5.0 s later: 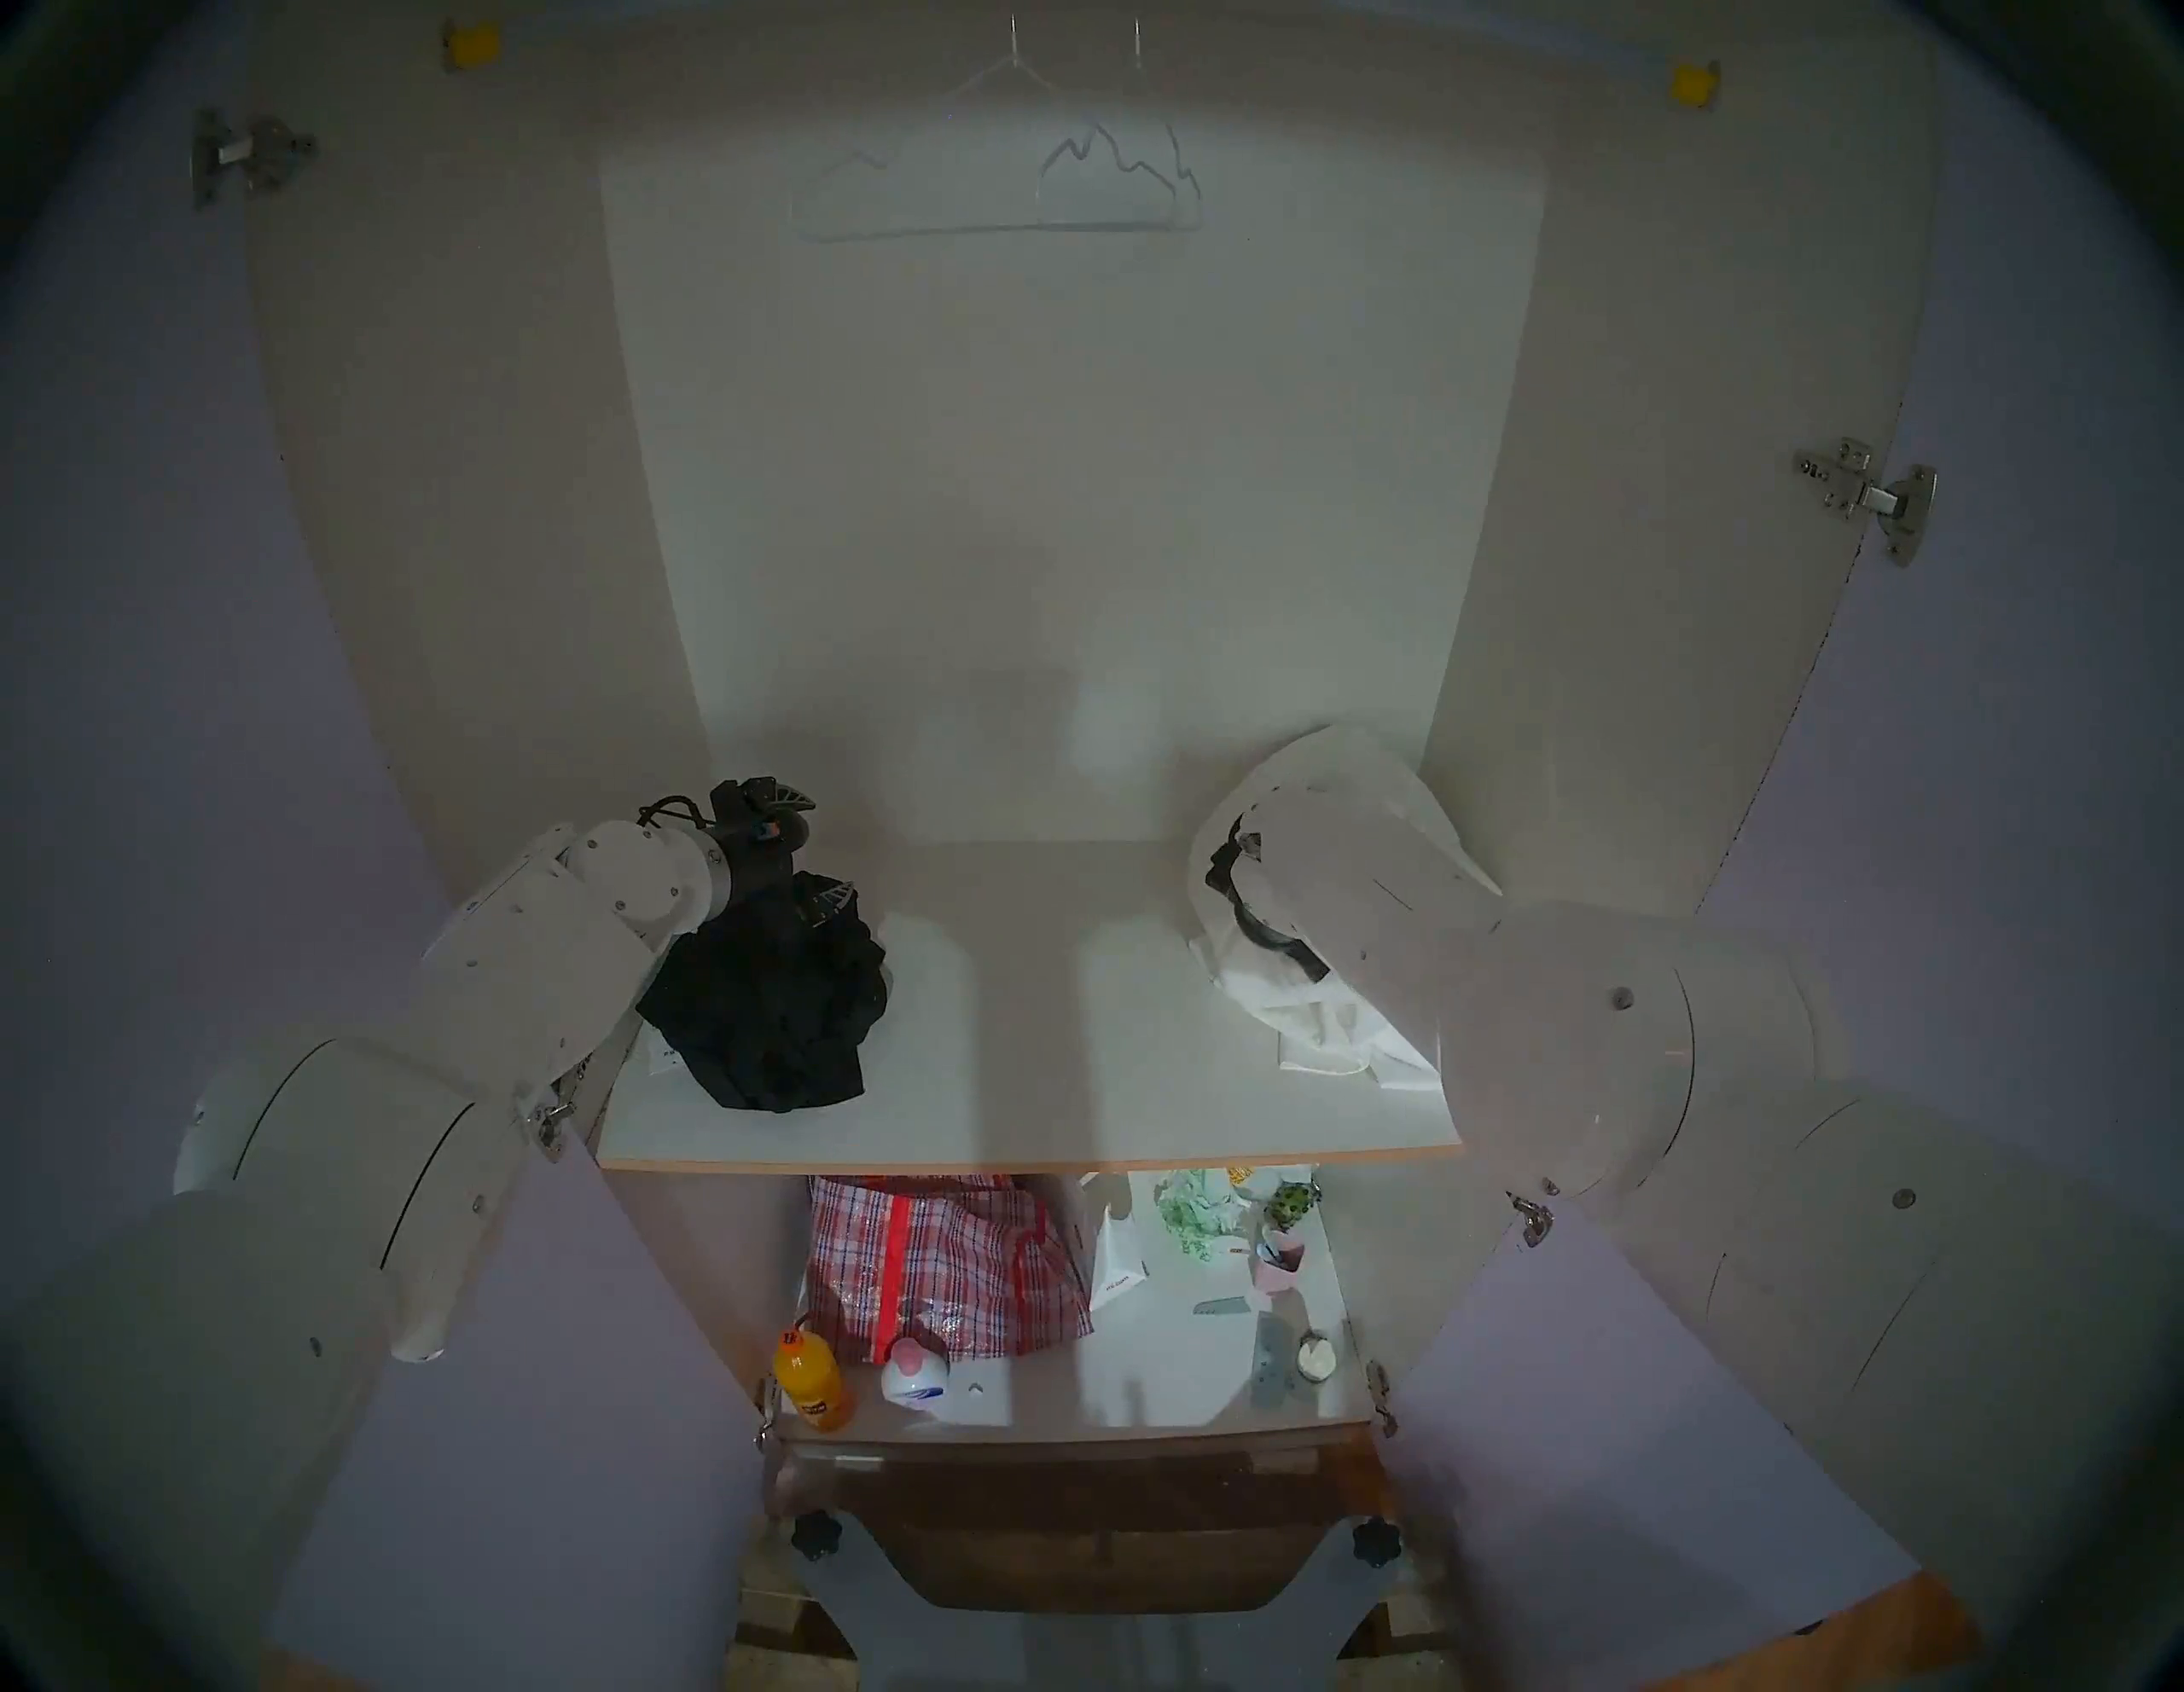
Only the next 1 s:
robot's right gripper: (1289, 963)/(1232, 907) (1190, 958)/(1128, 906) (1207, 887)/(1131, 860)

